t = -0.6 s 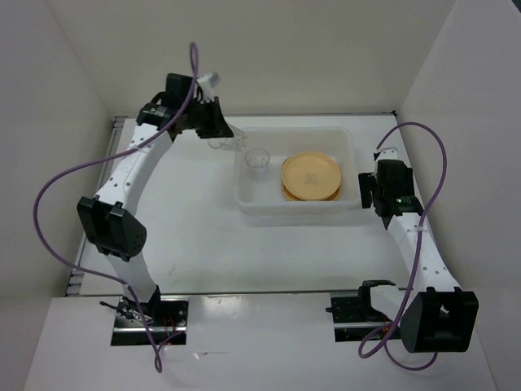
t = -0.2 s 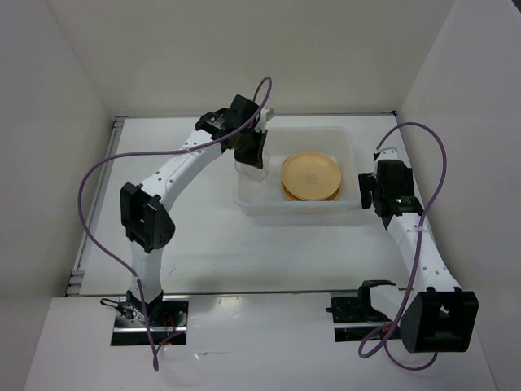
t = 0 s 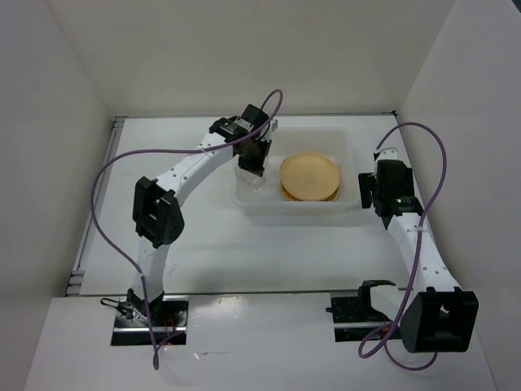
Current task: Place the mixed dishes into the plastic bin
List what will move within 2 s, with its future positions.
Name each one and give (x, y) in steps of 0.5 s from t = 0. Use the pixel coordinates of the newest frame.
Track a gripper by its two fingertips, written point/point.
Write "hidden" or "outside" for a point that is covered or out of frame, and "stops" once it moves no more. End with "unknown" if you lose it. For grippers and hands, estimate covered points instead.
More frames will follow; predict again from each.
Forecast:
robot's left gripper: (261, 175)/(261, 175) (257, 180)/(267, 183) (221, 139)/(250, 143) (151, 178)/(184, 180) (143, 187)/(177, 189)

